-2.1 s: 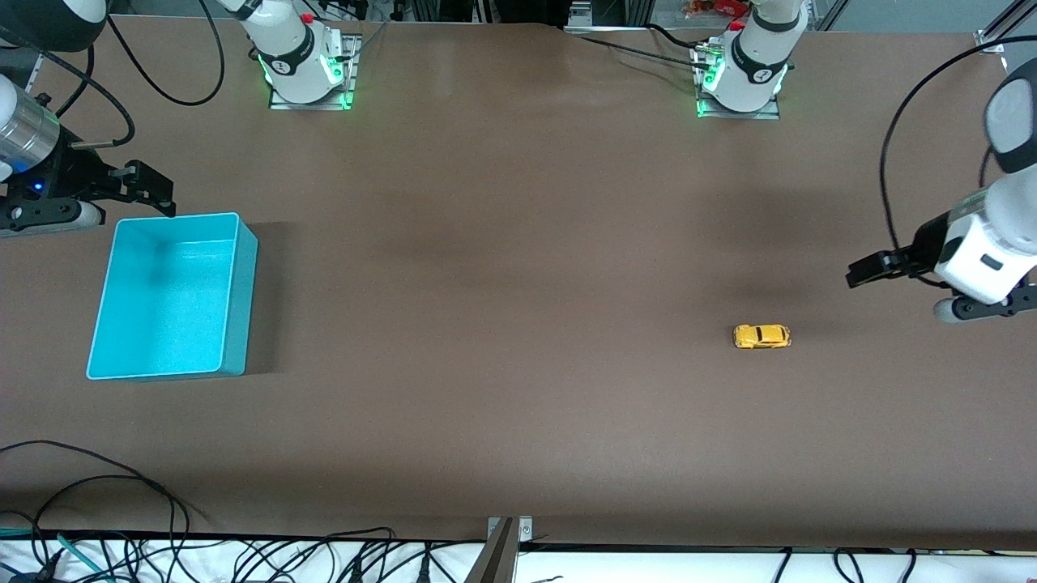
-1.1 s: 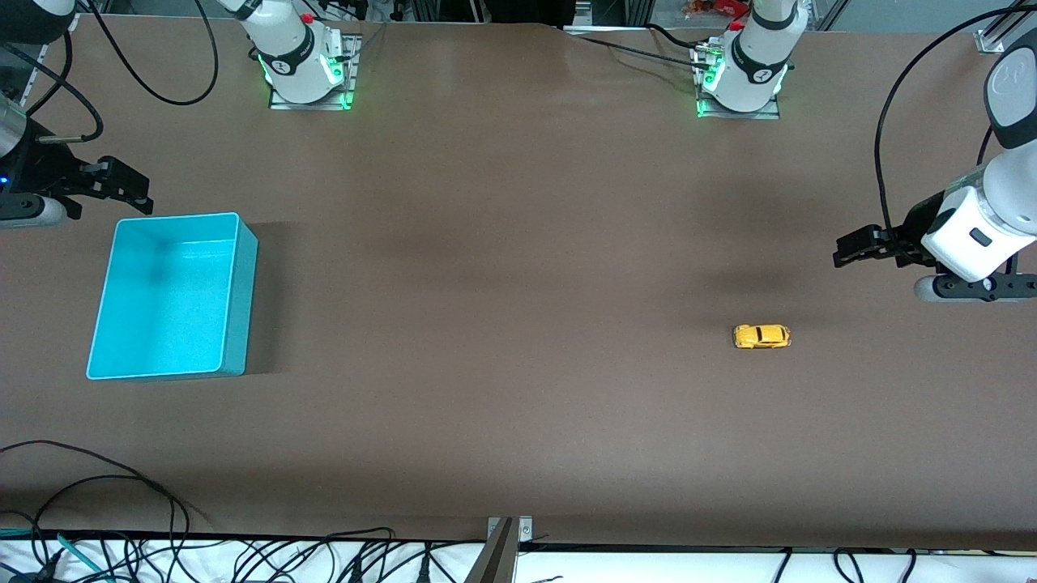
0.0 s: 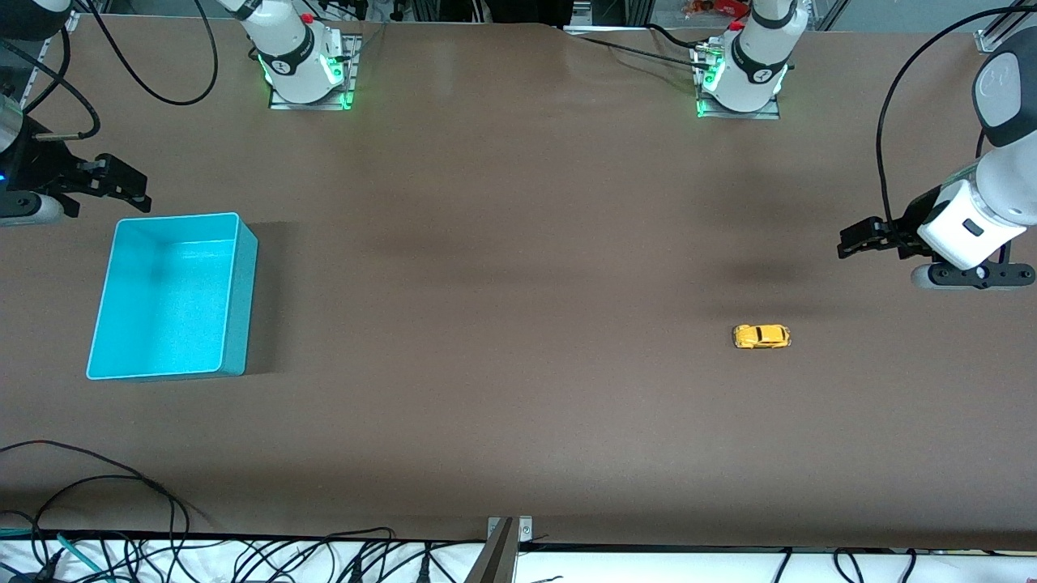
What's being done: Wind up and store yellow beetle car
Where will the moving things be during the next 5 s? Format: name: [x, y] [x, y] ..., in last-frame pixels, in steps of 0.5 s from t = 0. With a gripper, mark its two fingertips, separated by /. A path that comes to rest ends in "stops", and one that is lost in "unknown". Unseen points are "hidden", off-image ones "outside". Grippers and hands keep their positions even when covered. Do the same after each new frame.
yellow toy beetle car: [762, 337] [762, 337] [762, 337] [762, 337] [762, 337] [762, 337] [762, 337] [762, 337] [754, 338] [739, 339] [724, 340]
robot's left gripper: [842, 251]/[897, 252] [840, 251]/[895, 252] [839, 251]/[894, 252] [838, 251]/[892, 252] [829, 275]/[873, 252] [807, 335]/[818, 292] [783, 356]/[783, 314] [772, 356]/[772, 314] [766, 353]/[767, 316] [764, 346]/[764, 326] [730, 349]/[729, 329]

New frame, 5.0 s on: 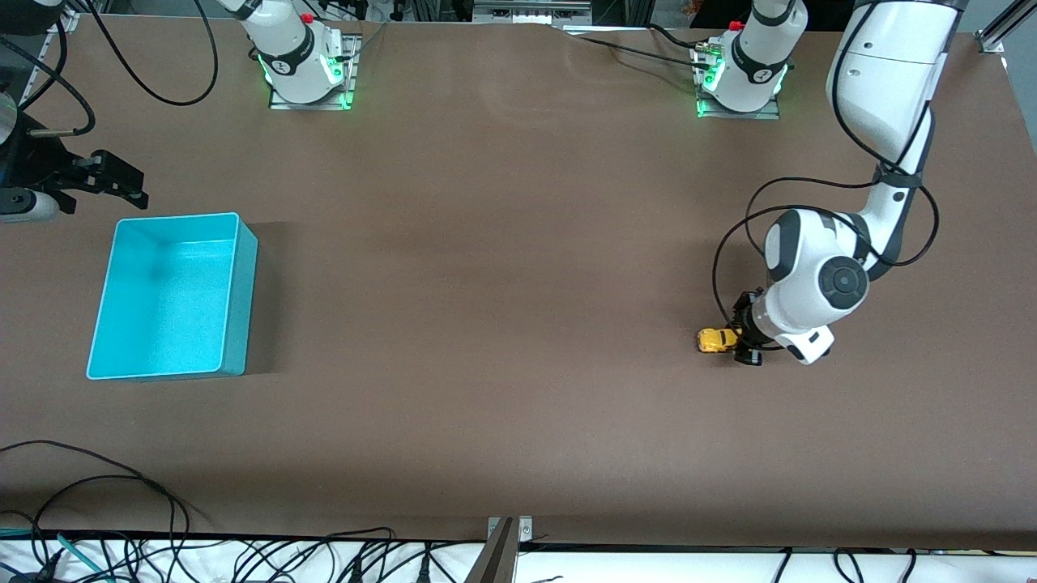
yellow toy beetle car: [724, 340] [734, 339] [745, 338] [761, 337] [784, 338] [786, 338] [757, 338] [628, 331] [450, 322] [339, 315] [288, 311]
robot's left gripper: [730, 349]/[729, 329] [716, 345]/[716, 324] [734, 345]/[733, 325] [762, 347]/[762, 327] [787, 348]/[787, 328] [790, 350]/[790, 328] [806, 373]/[803, 331] [809, 374]/[805, 331] [810, 367]/[814, 322] [818, 363]/[842, 324] [833, 336]/[873, 306]

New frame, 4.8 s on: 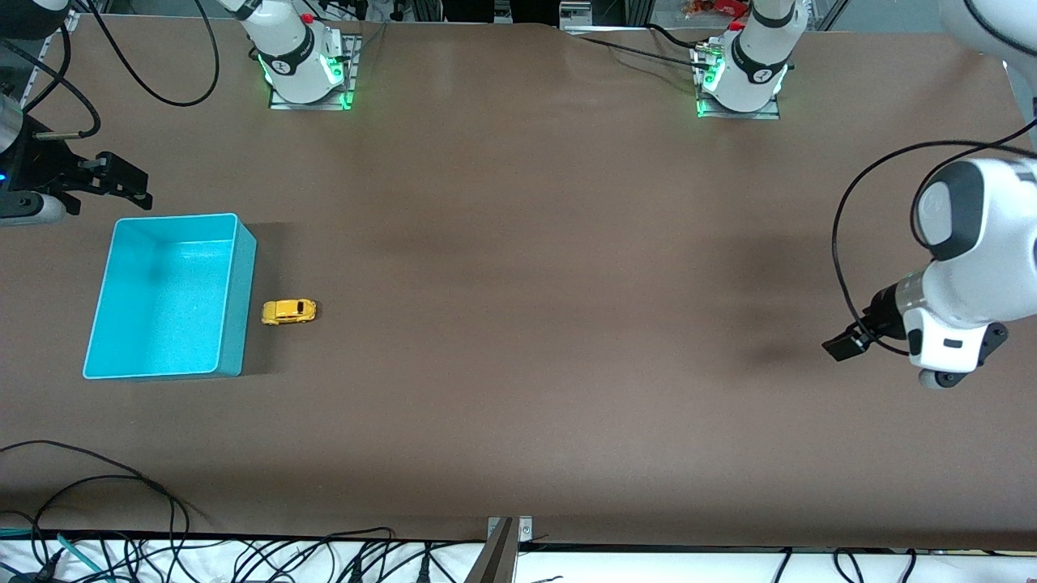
robot's left gripper: [826, 347]/[862, 315] [839, 314]/[887, 291] [860, 293]/[913, 274] [862, 287]/[916, 271] [859, 277]/[914, 263] [855, 268]/[915, 266] [855, 266]/[916, 266] [835, 262]/[896, 266] [833, 262]/[894, 266] stops
robot's right gripper: [81, 208]/[147, 204] [99, 215]/[163, 209] [172, 247]/[230, 236] [204, 287]/[259, 269] [219, 301]/[271, 279] [225, 327]/[265, 294] [268, 328]/[292, 290] [287, 324]/[300, 285] [289, 334]/[295, 294] [281, 328]/[286, 291] [282, 323]/[285, 305]

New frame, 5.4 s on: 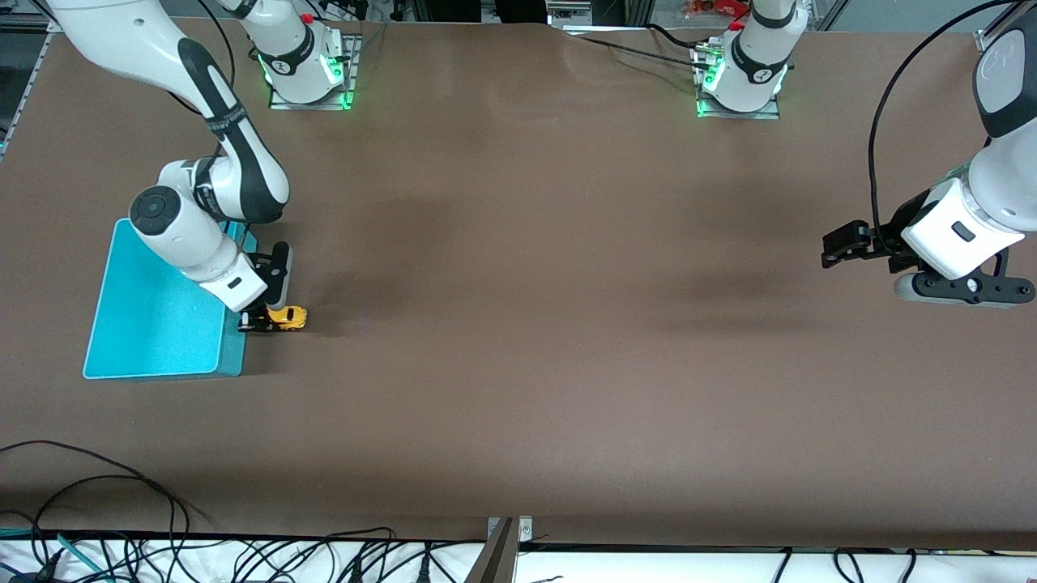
yellow toy beetle car: [280, 317] [263, 295] [239, 274] [195, 260] [187, 251] [187, 254] [184, 269] stops
robot's right gripper: [273, 327]/[277, 308] [258, 313]/[262, 293] [227, 284]/[231, 263] [185, 273]/[186, 252] [184, 261]/[183, 241] [184, 259]/[181, 240] [181, 280]/[177, 261] [180, 287]/[174, 249] [155, 291]/[153, 247] [151, 296]/[172, 254] [162, 295]/[201, 262]

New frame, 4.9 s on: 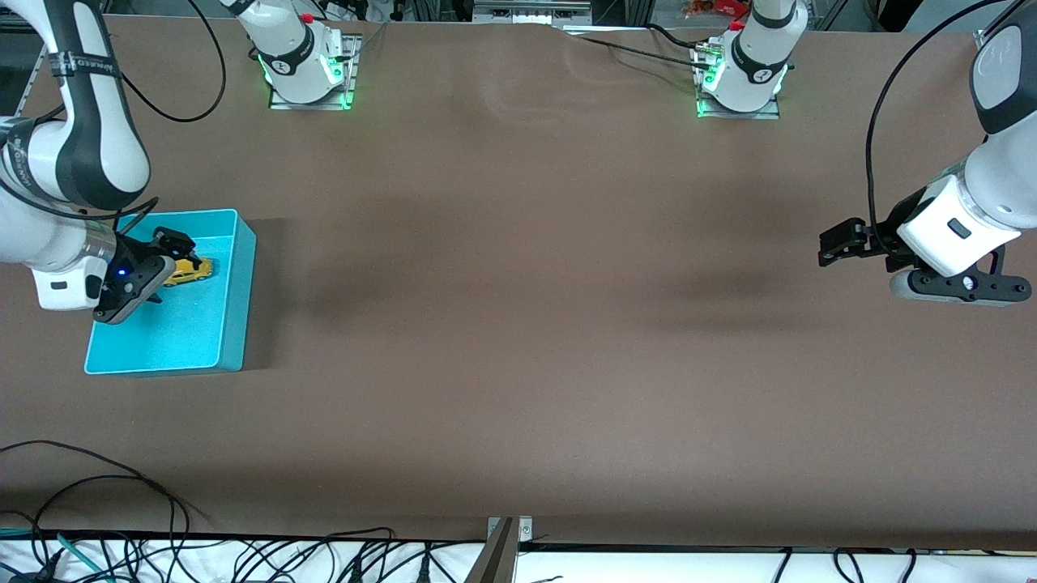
robot's right gripper: [159, 296]/[195, 261] [179, 281]/[227, 258] [176, 250]/[230, 235] [172, 236]/[229, 225] [159, 217]/[218, 205] [153, 213]/[212, 202] [140, 212]/[199, 203] [134, 210]/[194, 201] stops

